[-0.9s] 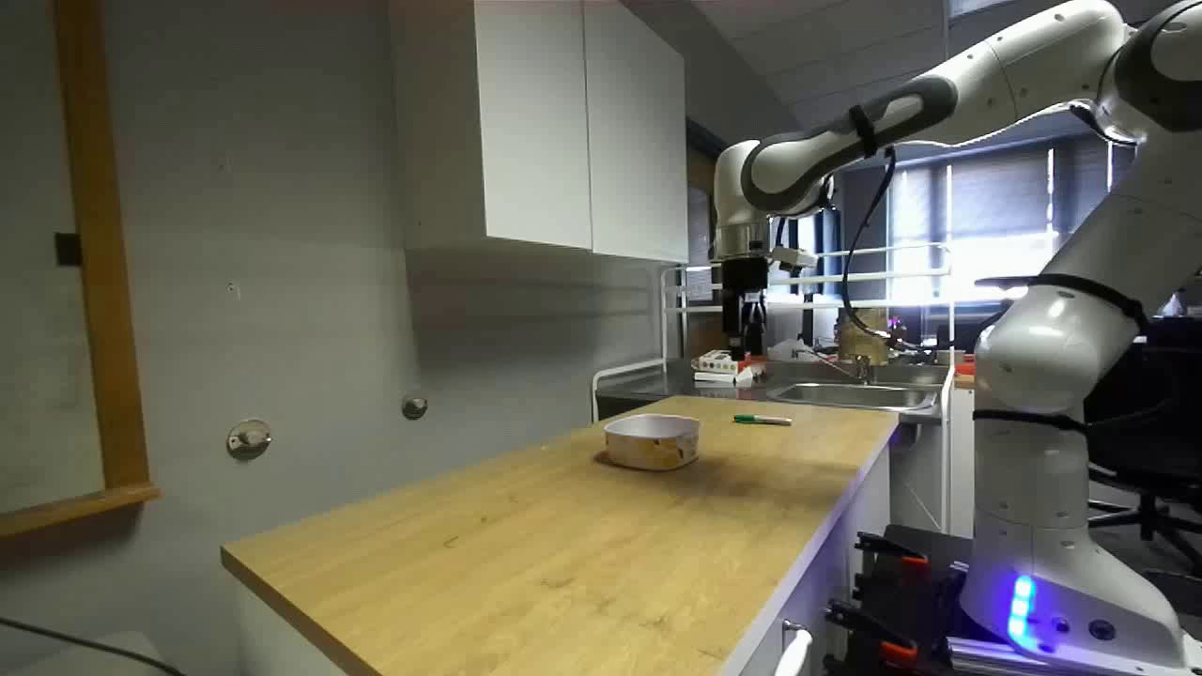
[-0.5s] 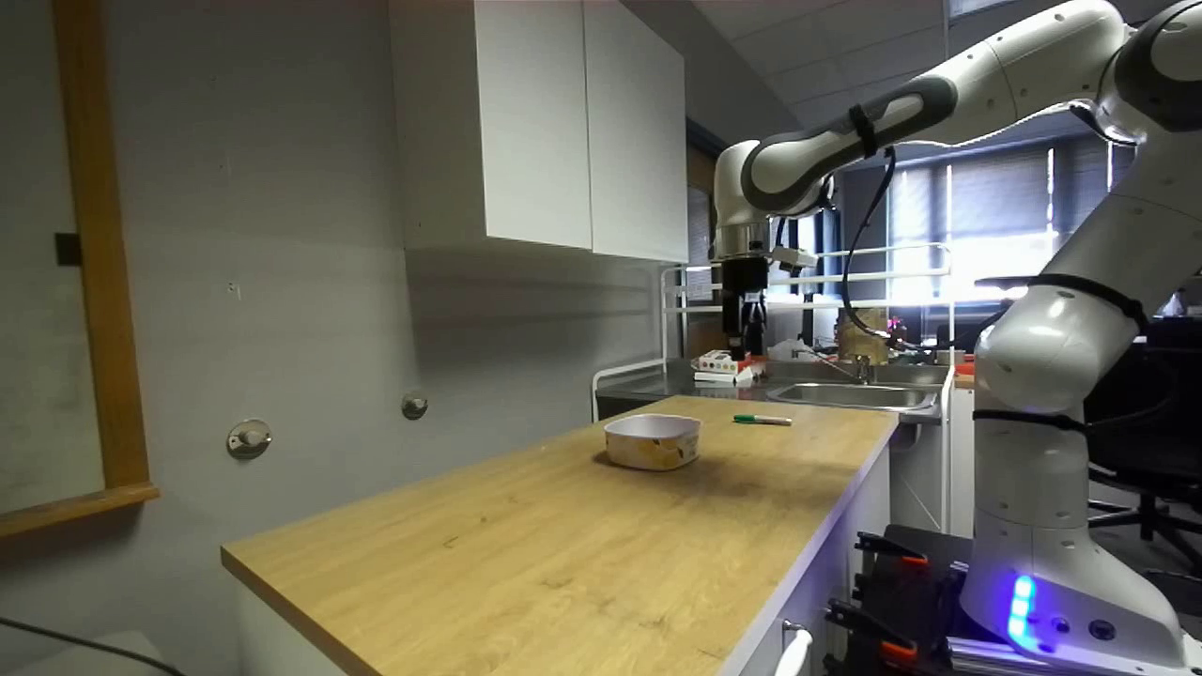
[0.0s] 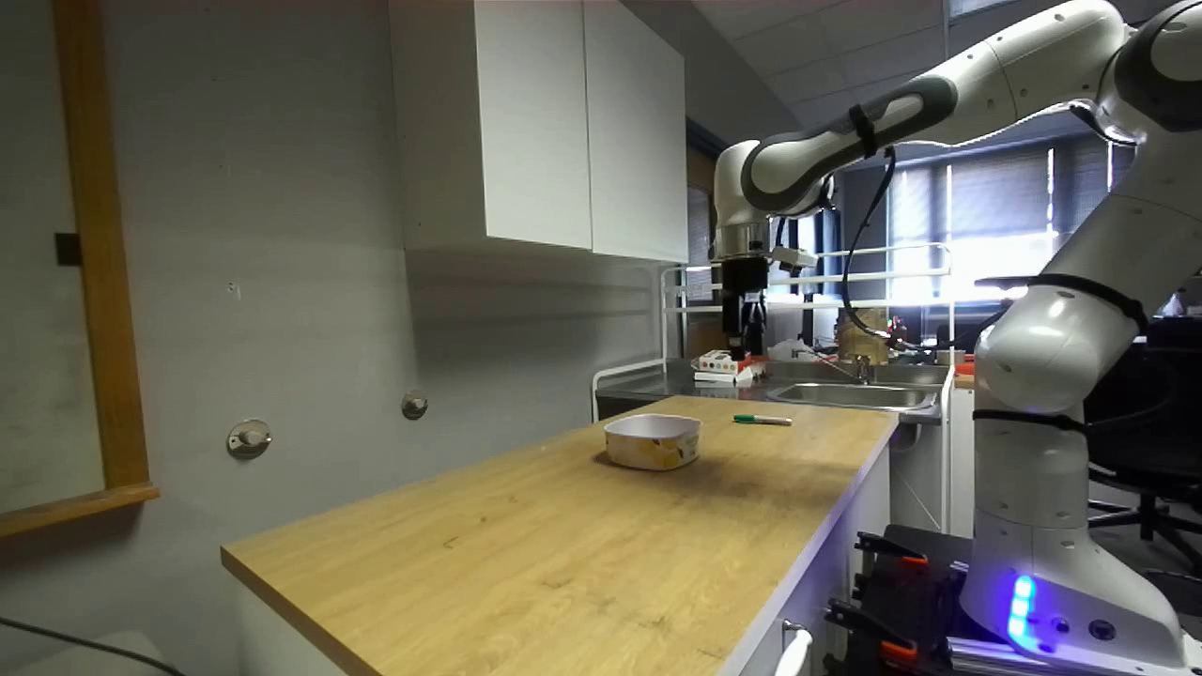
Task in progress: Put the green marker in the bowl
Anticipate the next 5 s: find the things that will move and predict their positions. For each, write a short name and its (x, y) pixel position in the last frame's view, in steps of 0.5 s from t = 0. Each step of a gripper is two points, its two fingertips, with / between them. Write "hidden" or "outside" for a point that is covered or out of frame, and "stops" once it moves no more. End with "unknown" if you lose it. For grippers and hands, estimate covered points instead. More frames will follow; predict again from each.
gripper: (753, 354)/(734, 359) (752, 354)/(734, 360) (756, 342)/(738, 348) (750, 360)/(733, 365) (741, 387)/(725, 393) (755, 402)/(738, 405) (753, 413)/(736, 414) (751, 420)/(735, 422) (758, 419)/(743, 420) (761, 422)/(748, 423) (762, 424)/(751, 426)

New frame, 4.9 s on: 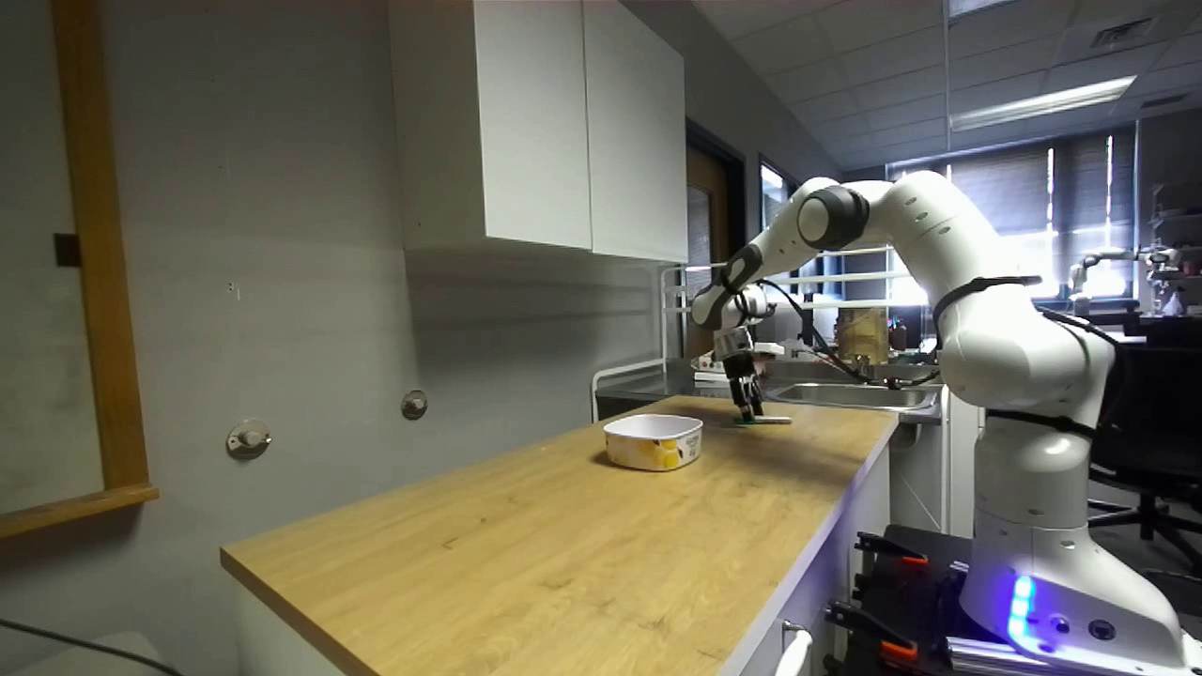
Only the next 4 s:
green marker: (763, 421) (763, 421) (756, 413) (742, 398) (706, 377) (680, 393) (687, 422) hidden hidden
gripper: (762, 424)/(751, 425) (757, 426)/(752, 428) (752, 424)/(750, 425) (736, 400)/(733, 401) (692, 376)/(690, 377) (664, 394)/(661, 396) (671, 423)/(669, 426) (676, 430)/(674, 433) (678, 416)/(671, 425)

